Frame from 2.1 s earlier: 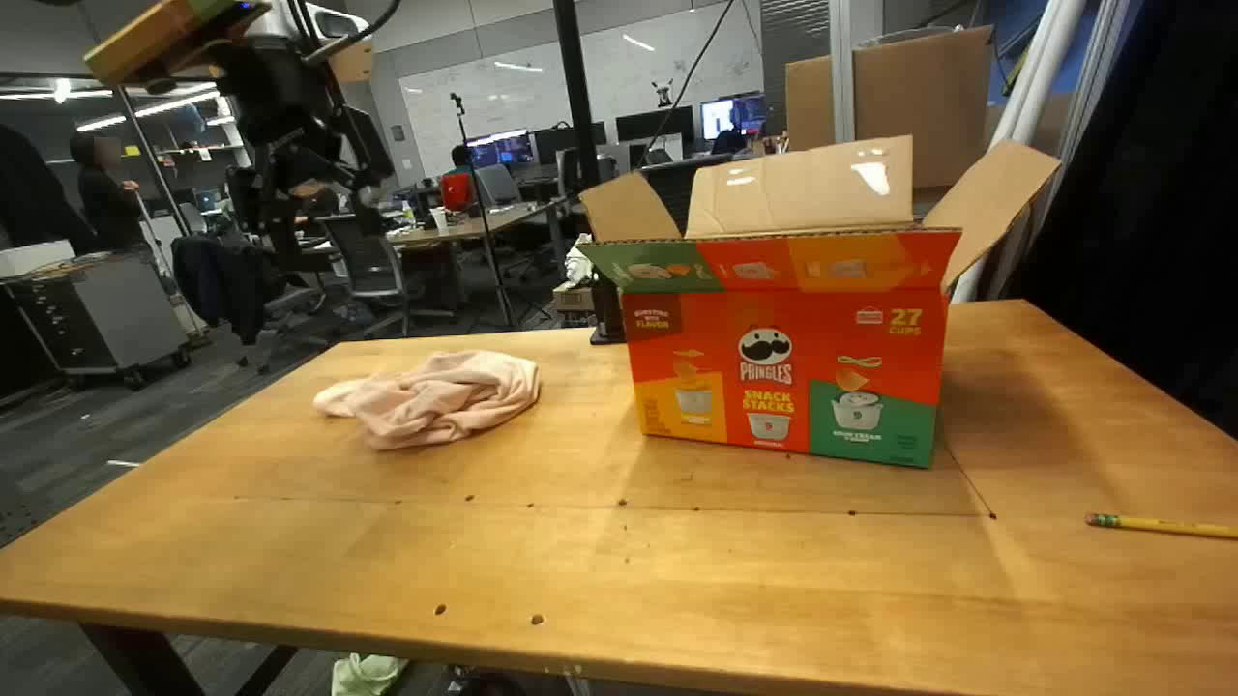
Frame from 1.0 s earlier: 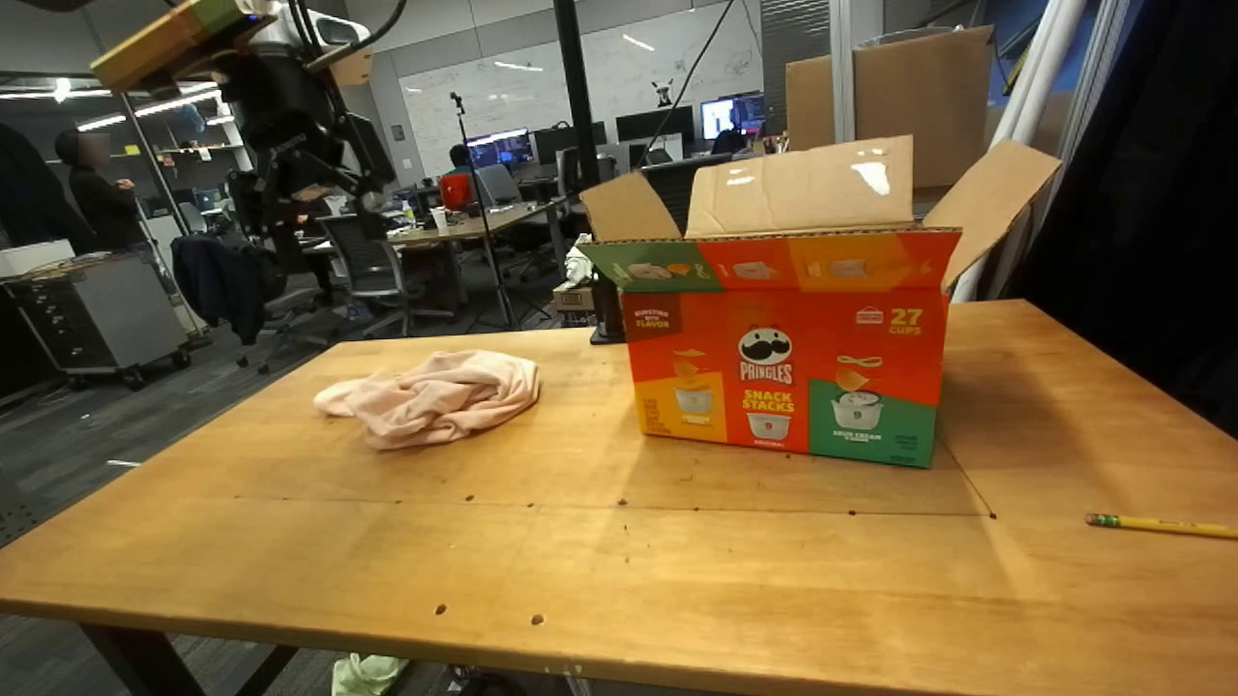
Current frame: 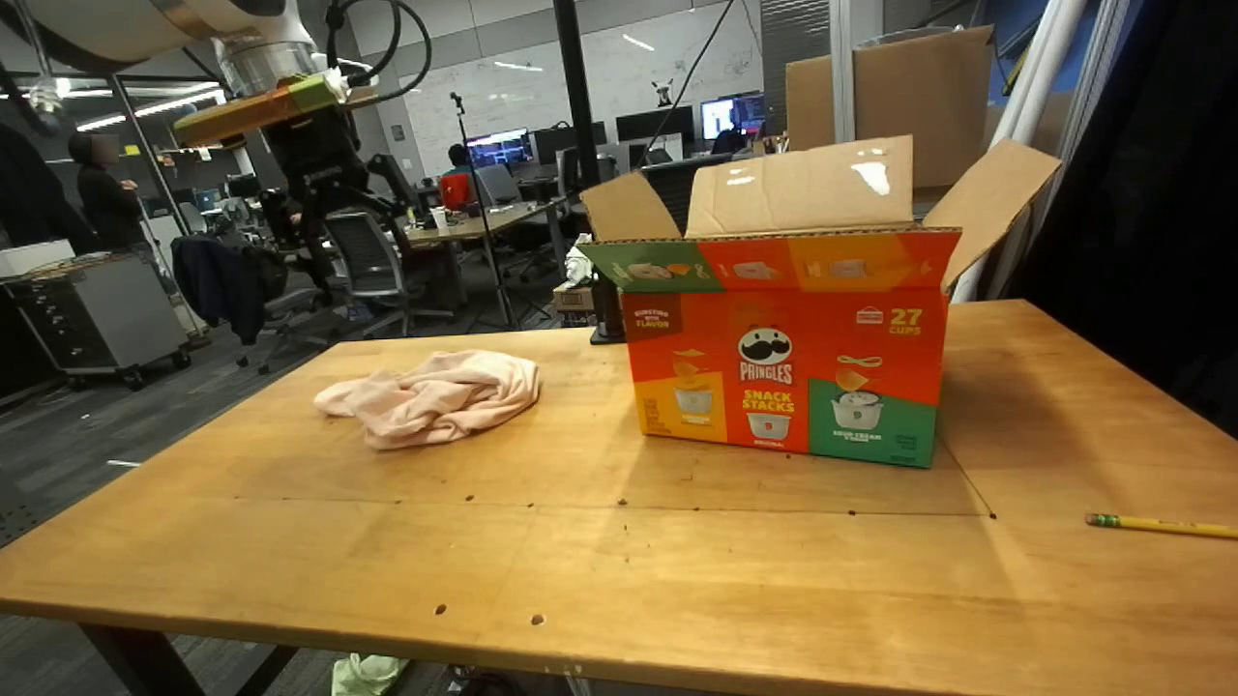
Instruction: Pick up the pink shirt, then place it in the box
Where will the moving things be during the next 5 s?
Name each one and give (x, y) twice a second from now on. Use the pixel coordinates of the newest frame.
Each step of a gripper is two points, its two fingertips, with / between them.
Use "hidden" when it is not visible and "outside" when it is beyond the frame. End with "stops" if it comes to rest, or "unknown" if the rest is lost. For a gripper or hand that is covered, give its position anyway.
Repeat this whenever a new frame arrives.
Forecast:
pink shirt: (435, 398) (435, 398) (435, 398) (435, 398) (435, 398) (435, 399) (433, 400) (431, 400) (433, 397) (432, 386) (429, 362)
gripper: (407, 251)/(336, 275) (404, 267)/(335, 290) (421, 311)/(353, 332) (434, 339)/(366, 359) (438, 369)/(370, 389) (441, 382)/(373, 401) (433, 393)/(386, 407) (417, 397)/(411, 399) (416, 381)/(412, 382) (413, 344)/(409, 346) (405, 297)/(401, 299)

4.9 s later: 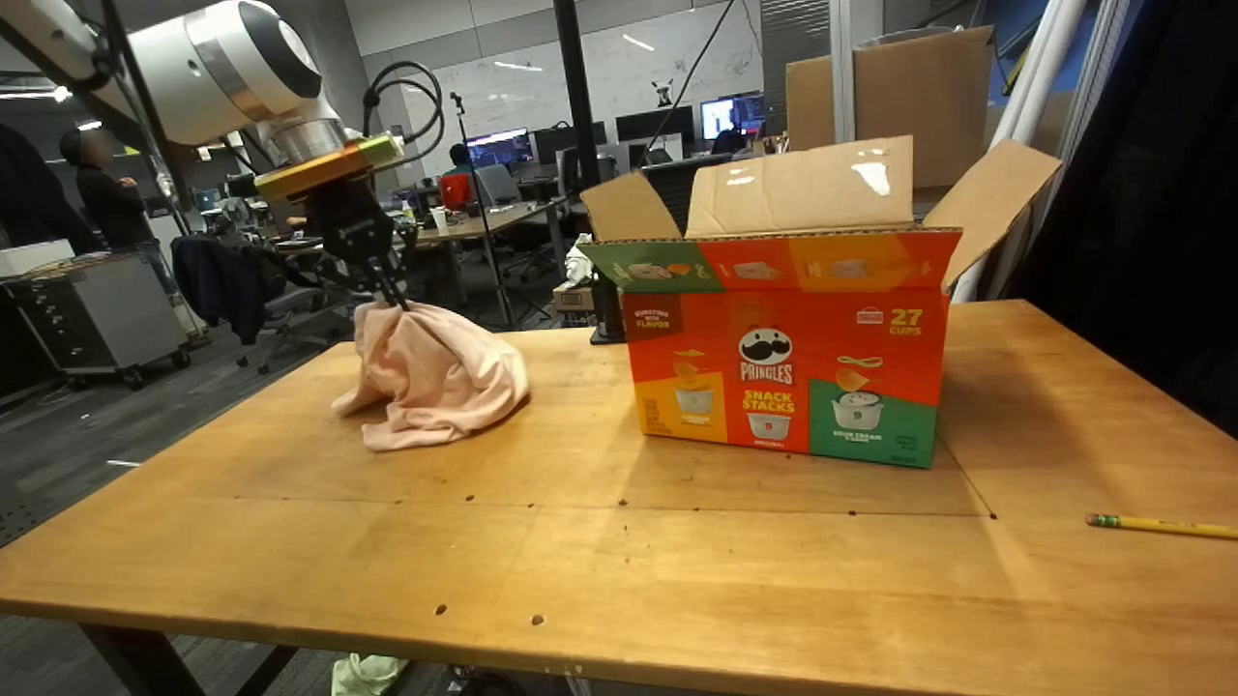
pink shirt: (431, 375) (424, 326) (416, 278) (405, 230) (434, 177) (474, 141) (515, 112) (550, 89) (579, 76) (619, 57) (655, 47)
gripper: (408, 311)/(404, 313) (400, 245)/(397, 247) (386, 159)/(382, 161) (377, 113)/(373, 115) (399, 52)/(396, 54) outside outside outside outside outside outside

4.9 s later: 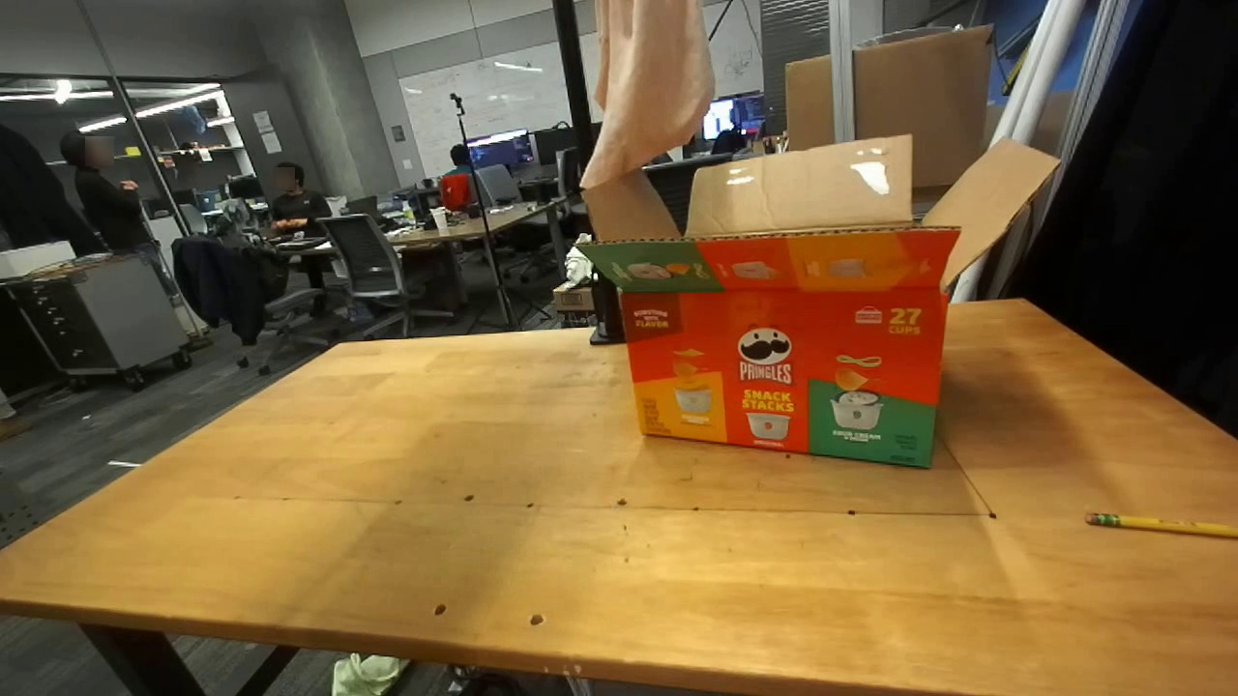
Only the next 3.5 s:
pink shirt: (648, 43) (676, 60) (688, 85) (660, 125) (653, 151) (648, 168) hidden hidden
gripper: outside outside outside outside (626, 15)/(622, 18) (626, 17)/(603, 36) stops

